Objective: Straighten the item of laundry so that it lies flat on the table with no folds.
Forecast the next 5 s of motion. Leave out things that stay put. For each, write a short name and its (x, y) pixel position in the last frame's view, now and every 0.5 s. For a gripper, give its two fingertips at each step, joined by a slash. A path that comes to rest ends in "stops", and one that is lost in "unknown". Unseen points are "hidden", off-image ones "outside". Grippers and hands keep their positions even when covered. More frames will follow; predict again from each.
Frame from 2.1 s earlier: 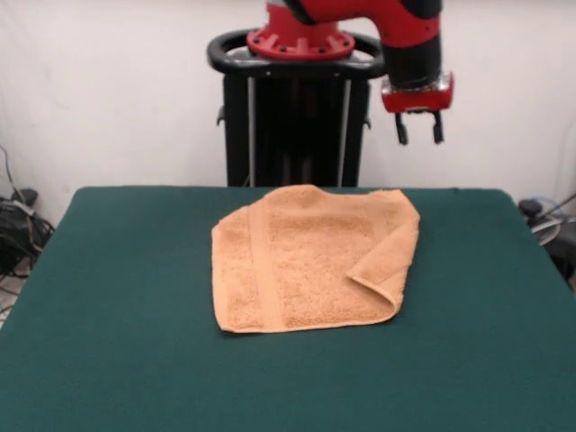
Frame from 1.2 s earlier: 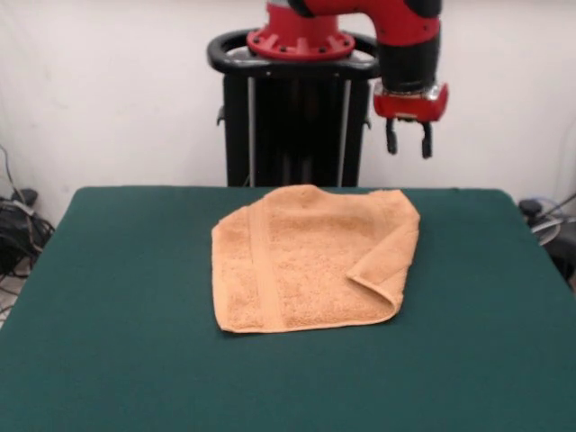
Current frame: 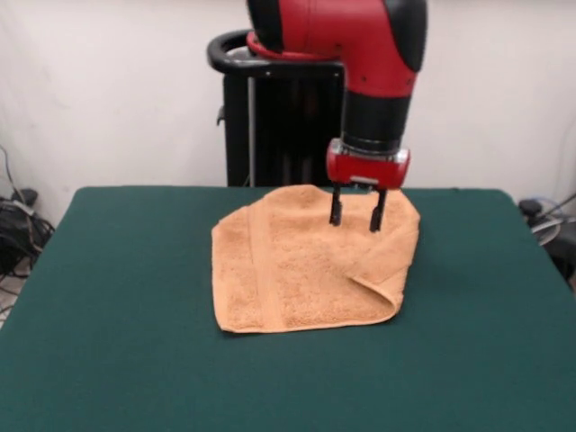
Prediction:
orange towel: (313, 260) (313, 260) (313, 260) (313, 260) (314, 260) (315, 260) (317, 260) (325, 261) (334, 263) stops
gripper: (373, 227)/(345, 223) (364, 249)/(337, 246) (346, 261)/(319, 257) (346, 266)/(321, 263) (347, 266)/(322, 263) (353, 264)/(327, 262) (377, 258)/(352, 256) (417, 248)/(390, 248) (433, 240)/(408, 240) (422, 224)/(396, 223) (396, 214)/(370, 211)

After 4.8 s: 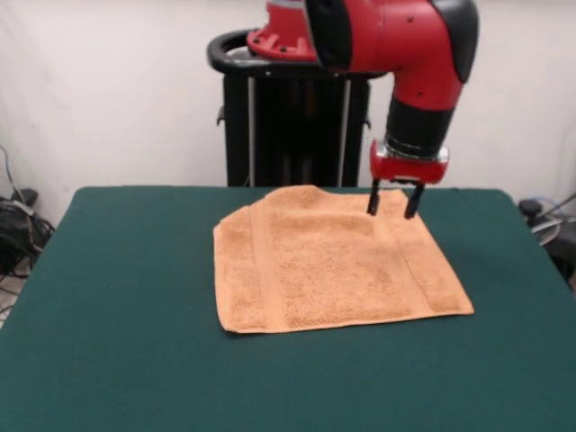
gripper: (406, 213)/(380, 211) (381, 216)/(354, 212) (375, 223)/(348, 219) (363, 236)/(337, 231) (350, 234)/(350, 234) (371, 238)/(371, 238) (397, 238)/(397, 238) (375, 258)/(375, 258) (372, 262)/(372, 262) stops

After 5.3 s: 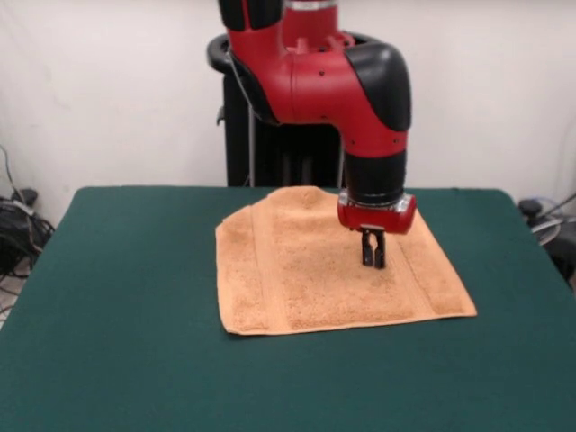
orange towel: (337, 265) (342, 266) (367, 275) (397, 286) (427, 296) stops
gripper: (380, 264)/(380, 264) (385, 265)/(385, 265) (419, 276)/(419, 276) (461, 289)/(461, 289) (479, 294)/(479, 294) (481, 294)/(481, 294) (472, 290)/(472, 290) (442, 279)/(442, 279) (427, 247)/(427, 247) (437, 224)/(437, 224) (404, 217)/(404, 217)

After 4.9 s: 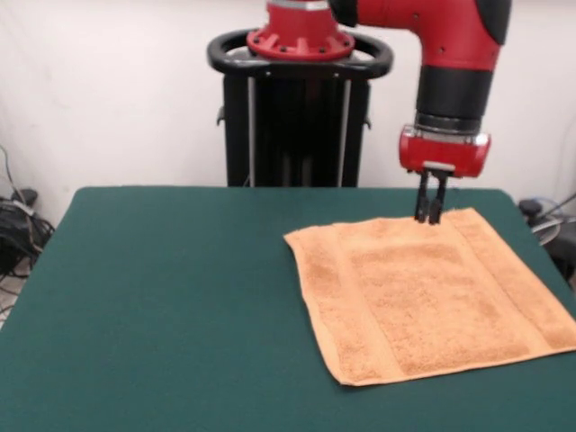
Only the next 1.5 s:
gripper: (436, 221)/(436, 221) (366, 213)/(366, 213) (335, 196)/(335, 196) (292, 171)/(292, 171)

